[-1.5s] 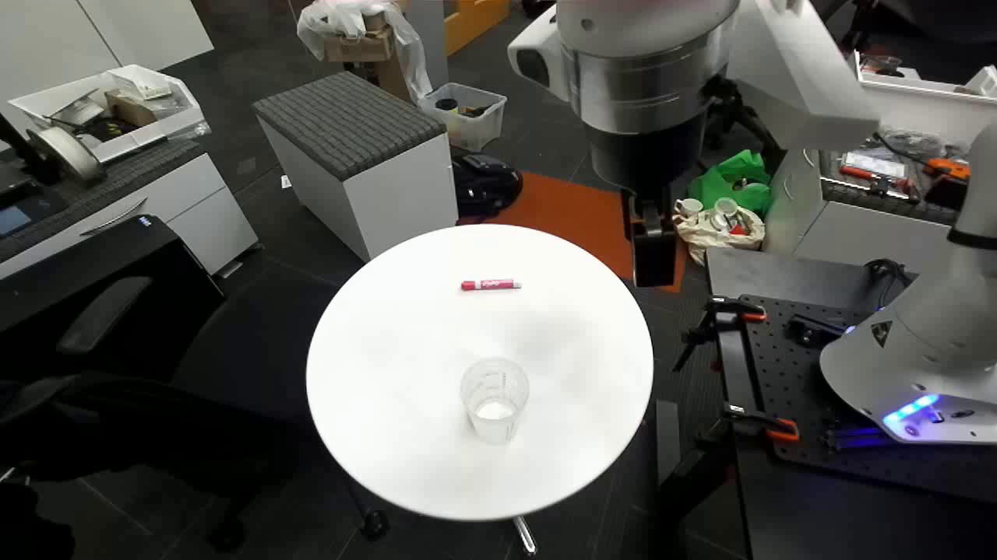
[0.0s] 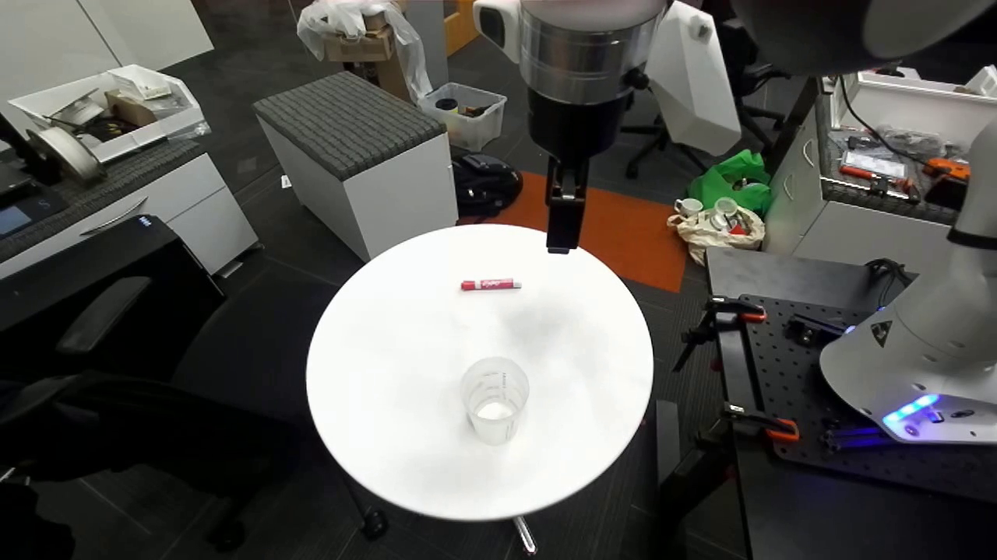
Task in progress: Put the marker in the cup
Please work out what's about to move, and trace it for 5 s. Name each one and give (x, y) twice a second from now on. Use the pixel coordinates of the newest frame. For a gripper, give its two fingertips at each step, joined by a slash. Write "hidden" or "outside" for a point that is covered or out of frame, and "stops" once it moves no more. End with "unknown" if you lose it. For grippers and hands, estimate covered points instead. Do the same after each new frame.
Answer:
gripper: (560, 185)/(558, 249) (529, 176)/(520, 229) (515, 166)/(508, 215) (504, 192)/(505, 233) (507, 216)/(508, 253) (501, 234)/(499, 268) (497, 242)/(494, 274) (496, 241)/(493, 274) (496, 243)/(494, 275) (490, 241)/(486, 271) (484, 249)/(479, 278)

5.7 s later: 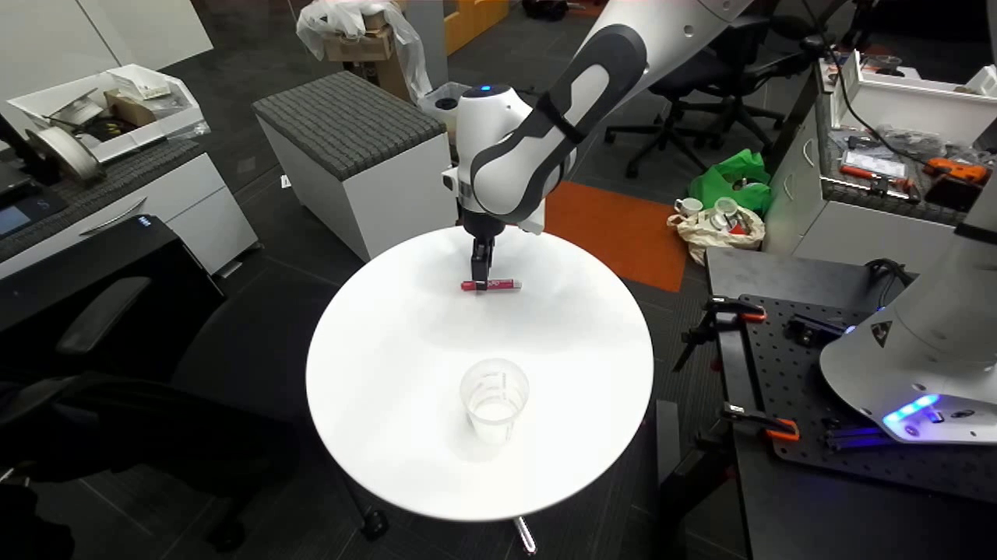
red marker: (491, 285) (491, 285) (490, 285) (488, 285) (482, 278) (477, 261) (477, 241) (477, 231) (485, 245) (502, 264) hidden
gripper: (486, 265)/(482, 287) (487, 268)/(484, 288) (489, 277)/(486, 294) (486, 283)/(486, 289) (479, 276)/(477, 282) (472, 257)/(470, 265) (472, 235)/(470, 244) (470, 220)/(468, 229) (480, 244)/(478, 254) (500, 260)/(500, 273) (519, 255)/(519, 268)

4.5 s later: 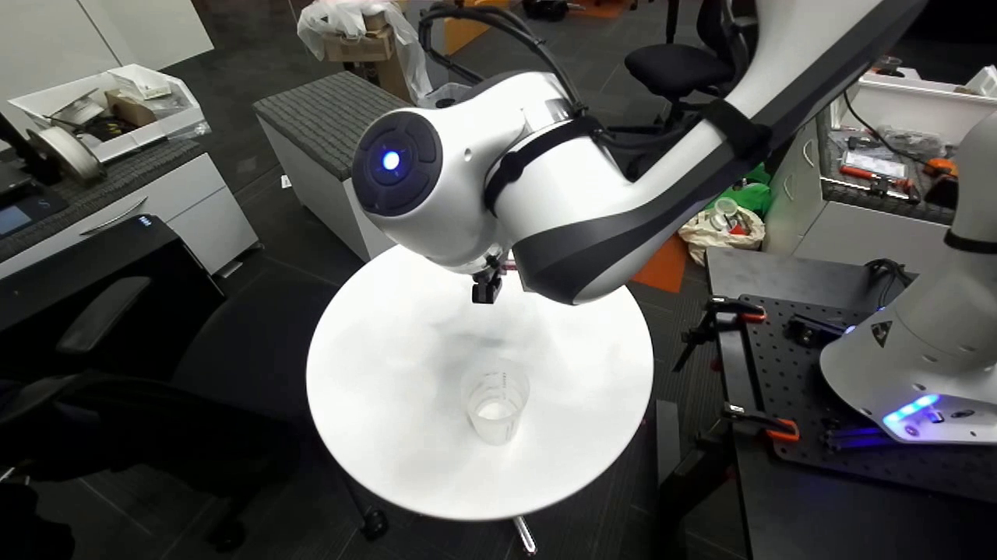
red marker: (502, 264) hidden hidden hidden hidden (516, 330) (510, 348) (505, 370) (507, 391) (504, 401) (505, 400)
gripper: (499, 261)/(498, 273) (518, 255)/(518, 268) (512, 267)/(515, 280) (493, 295)/(498, 307) (504, 310)/(511, 322) (506, 334)/(516, 345) (499, 353)/(509, 363) (497, 368)/(508, 377) (496, 375)/(520, 399) (477, 363)/(522, 412) (466, 328)/(506, 382)

